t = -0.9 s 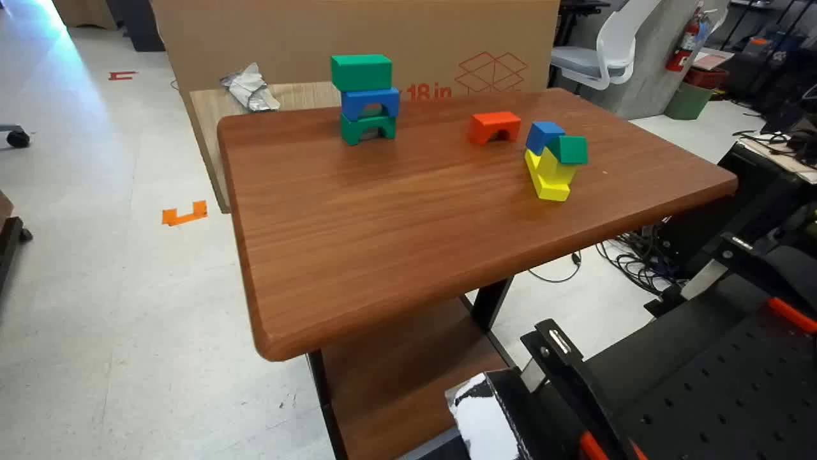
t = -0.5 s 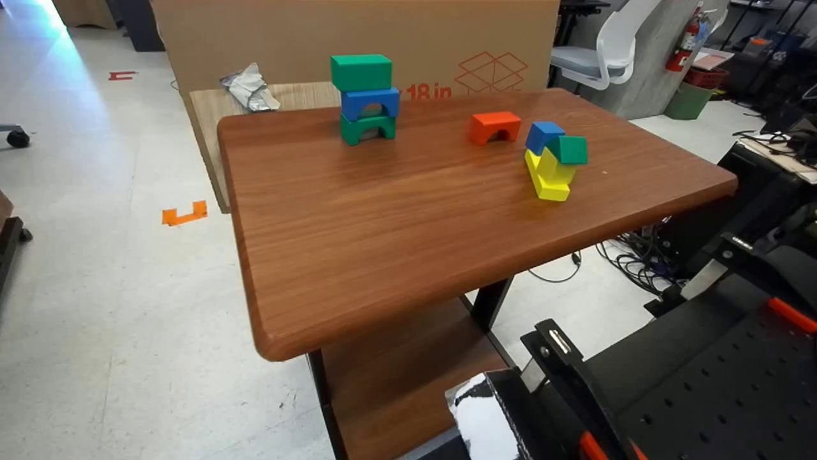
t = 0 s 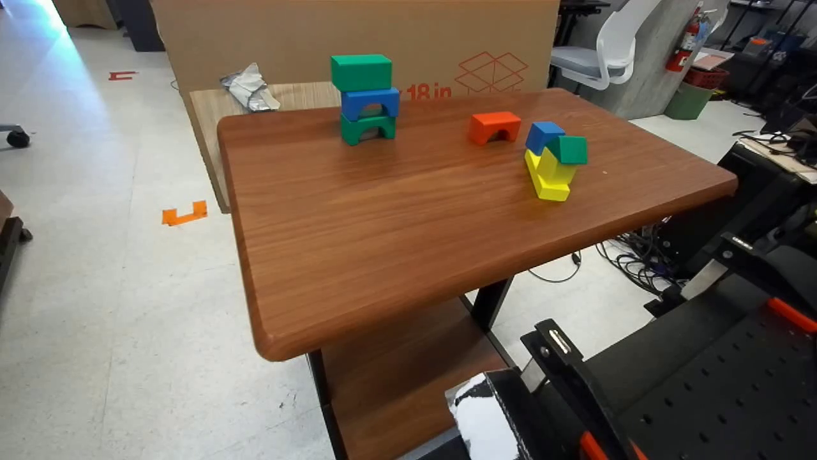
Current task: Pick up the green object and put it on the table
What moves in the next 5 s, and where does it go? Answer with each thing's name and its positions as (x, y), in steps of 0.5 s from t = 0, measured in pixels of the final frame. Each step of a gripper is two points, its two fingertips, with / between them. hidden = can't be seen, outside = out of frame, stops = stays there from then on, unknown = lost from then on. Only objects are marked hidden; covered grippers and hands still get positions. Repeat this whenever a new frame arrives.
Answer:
black two-finger gripper: outside outside outside outside outside outside outside outside (345, 27)/(431, 19) (338, 37)/(424, 29) (327, 55)/(411, 45)

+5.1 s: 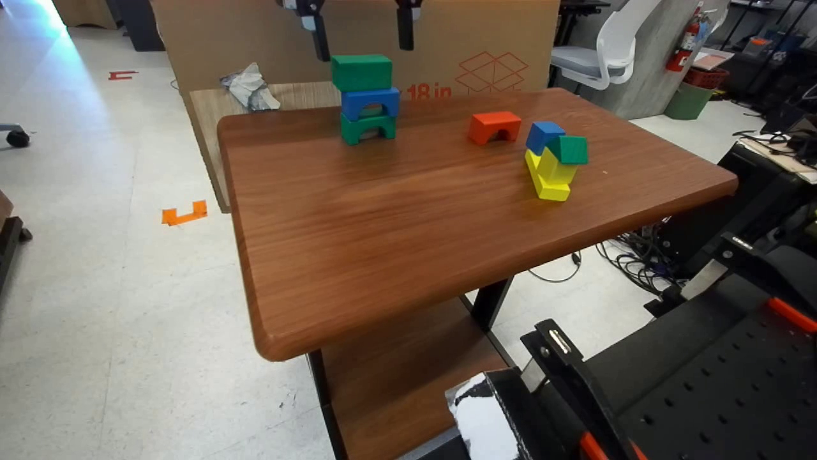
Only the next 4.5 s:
green rectangular block: (361, 73) (362, 73) (362, 69) (371, 63) (403, 73) (440, 115) (444, 157) (443, 174) stops
black two-finger gripper: (324, 60)/(407, 50) (329, 76)/(404, 62) (338, 78)/(401, 65) (350, 73)/(407, 59) (386, 86)/(442, 64) (426, 134)/(479, 105) (430, 177)/(481, 145) (429, 193)/(480, 162) (423, 158)/(488, 128) (417, 119)/(497, 89)

